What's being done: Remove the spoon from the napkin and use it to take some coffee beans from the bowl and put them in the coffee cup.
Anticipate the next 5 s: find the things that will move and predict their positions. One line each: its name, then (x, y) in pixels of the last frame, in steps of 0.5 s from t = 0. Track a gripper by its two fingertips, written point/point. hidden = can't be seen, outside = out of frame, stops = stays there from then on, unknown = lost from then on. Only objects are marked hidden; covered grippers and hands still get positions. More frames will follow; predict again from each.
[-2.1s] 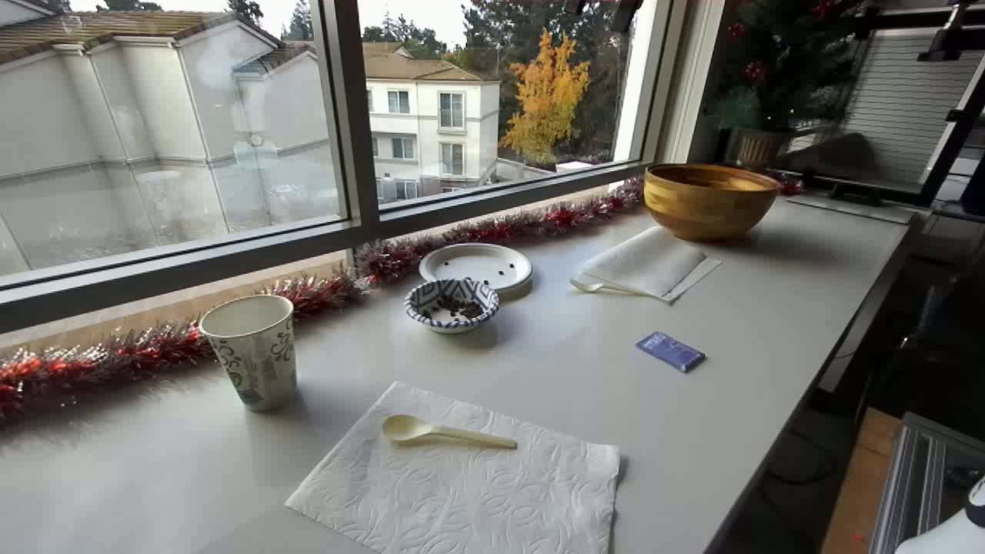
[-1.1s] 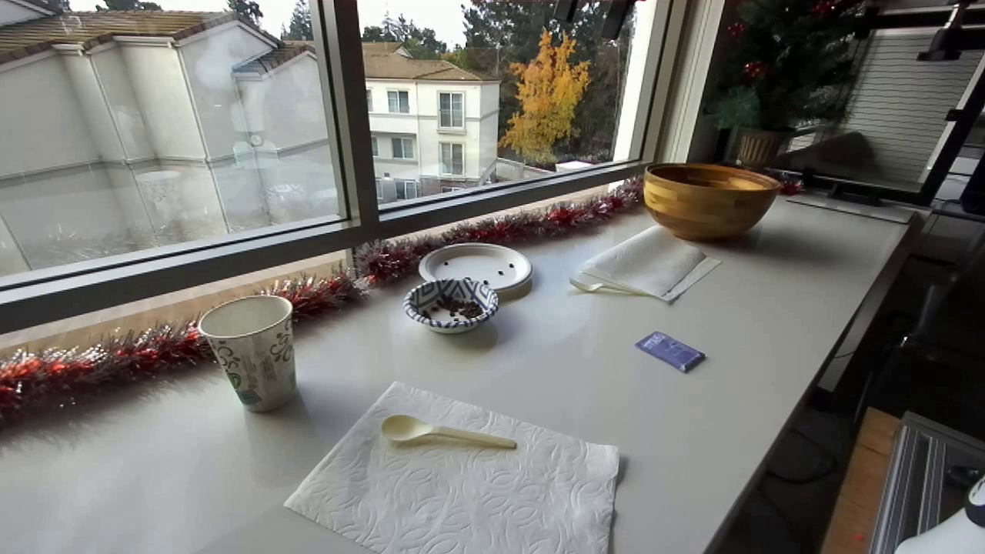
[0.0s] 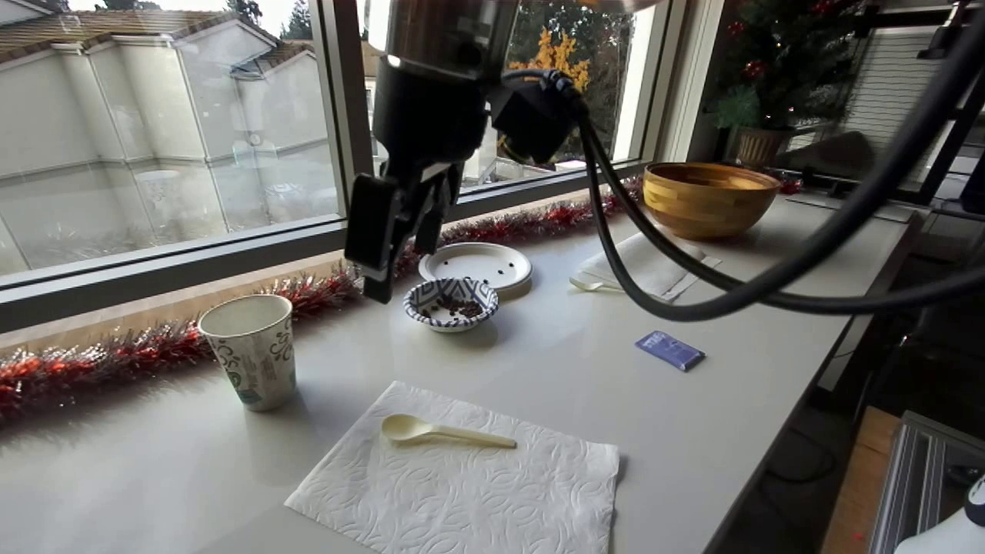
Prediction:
cream plastic spoon: (442, 434) (442, 434) (442, 434) (442, 434) (443, 435) (446, 438) (464, 443) (466, 443) (466, 443) (462, 420) (484, 388)
white embossed paper napkin: (460, 485) (460, 485) (460, 485) (460, 485) (462, 486) (466, 488) (482, 491) stops
gripper: (425, 254)/(380, 298) (436, 344)/(399, 397) (435, 351)/(403, 408) (429, 385)/(408, 449) (427, 399)/(411, 450) (426, 428)/(418, 456) (458, 418)/(447, 465) (463, 416)/(453, 461) (461, 436)/(458, 447) (457, 416)/(453, 425) (492, 383)/(488, 390)

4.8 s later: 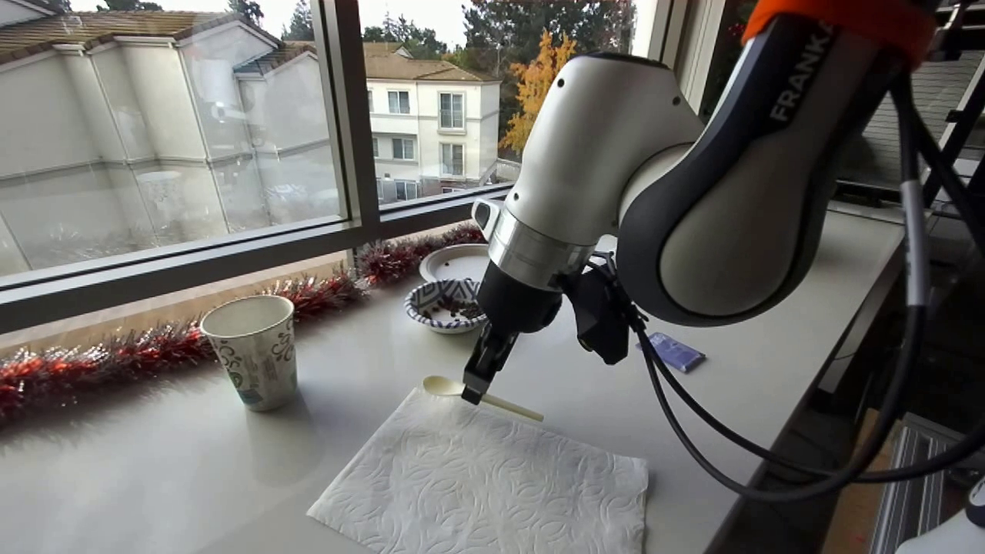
cream plastic spoon: (477, 396) (494, 376) (491, 362) (489, 316) (493, 288) (499, 275) (505, 262) (506, 262) (496, 269) (495, 280) (492, 294)
gripper: (473, 391)/(469, 399) (500, 364)/(498, 370) (490, 364)/(488, 370) (487, 317)/(484, 323) (487, 250)/(484, 255) (515, 227)/(514, 234) (507, 250)/(505, 256) (502, 259)/(500, 266) (492, 267)/(489, 272) (495, 276)/(492, 281) (497, 290)/(493, 295)

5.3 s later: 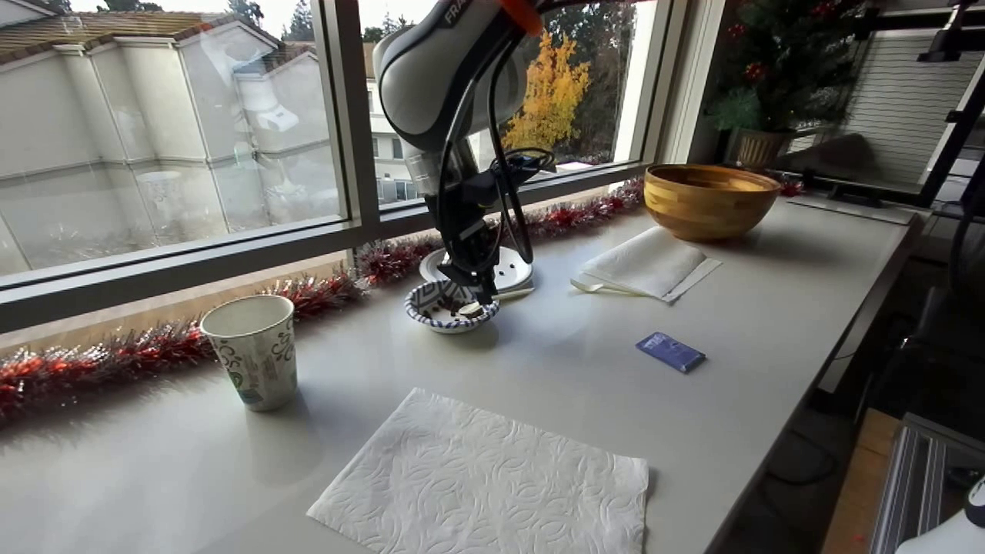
cream plastic spoon: (491, 302) (484, 305) (474, 305) (464, 303) (454, 301) (442, 299) (439, 296) (438, 292) (447, 286) (456, 274) (445, 248)
patterned paper bowl: (451, 305) (451, 305) (451, 305) (447, 303) (441, 301) (430, 298) (422, 295) stops
a few dark coffee beans: (456, 308) (451, 308) (446, 308) (440, 305) (432, 302) (419, 298) (411, 295) (407, 293) (415, 288) (425, 274) (412, 248)
gripper: (493, 297)/(488, 301) (487, 303)/(482, 307) (478, 300)/(473, 304) (473, 299)/(468, 303) (459, 298)/(454, 302) (446, 295)/(441, 299) (435, 291)/(431, 295) (431, 290)/(427, 294) (442, 287)/(440, 291) (457, 273)/(455, 277) (444, 244)/(442, 248)

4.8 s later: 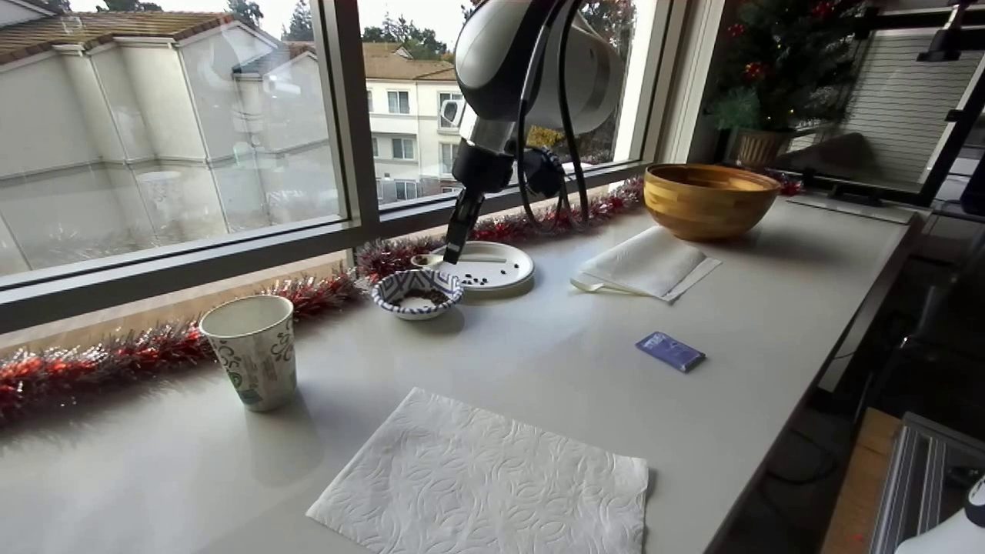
cream plastic spoon: (454, 260) (433, 231) (436, 238) (416, 242) (382, 243) (341, 245) (324, 257) (313, 257) (304, 255) (298, 254) (288, 248)
a few dark coffee beans: (422, 260) (399, 231) (402, 239) (379, 245) (342, 246) (299, 253) (279, 272) (269, 277) (262, 281) (259, 286) hidden
gripper: (454, 258)/(452, 262) (434, 229)/(432, 233) (439, 234)/(436, 238) (417, 241)/(415, 245) (385, 241)/(383, 246) (337, 237)/(336, 243) (321, 258)/(322, 265) (308, 251)/(310, 260) (303, 257)/(307, 267) (290, 248)/(295, 258) (276, 243)/(281, 253)

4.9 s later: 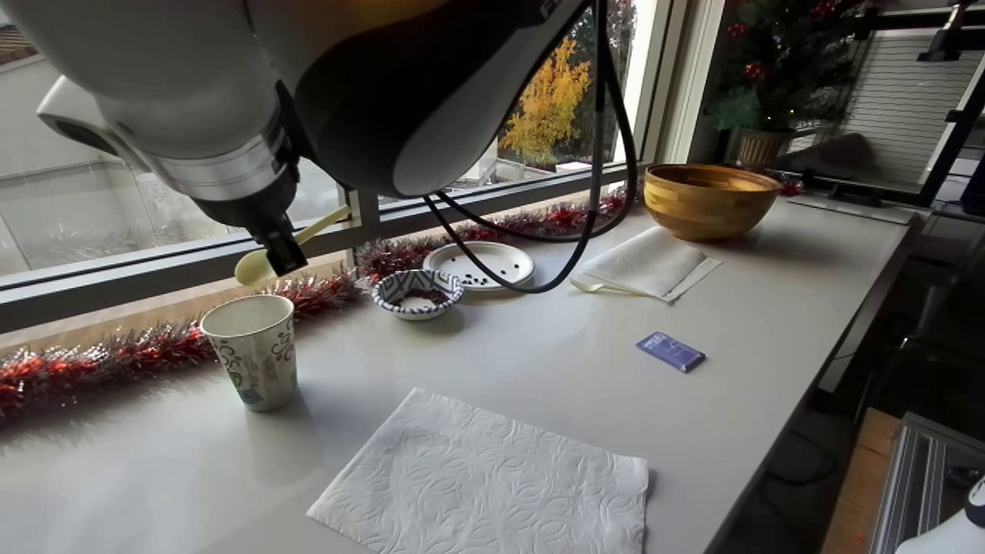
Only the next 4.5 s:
cream plastic spoon: (286, 249) (297, 247) (345, 252) (380, 282) (421, 262) (432, 280) (435, 309) (434, 343) stops
gripper: (279, 242)/(284, 252) (288, 240)/(292, 250) (339, 238)/(342, 247) (376, 285)/(377, 292) (422, 253)/(422, 257) (438, 278)/(439, 283) (436, 310)/(439, 315) (436, 341)/(439, 346) (425, 315)/(435, 336) (503, 246)/(510, 260)

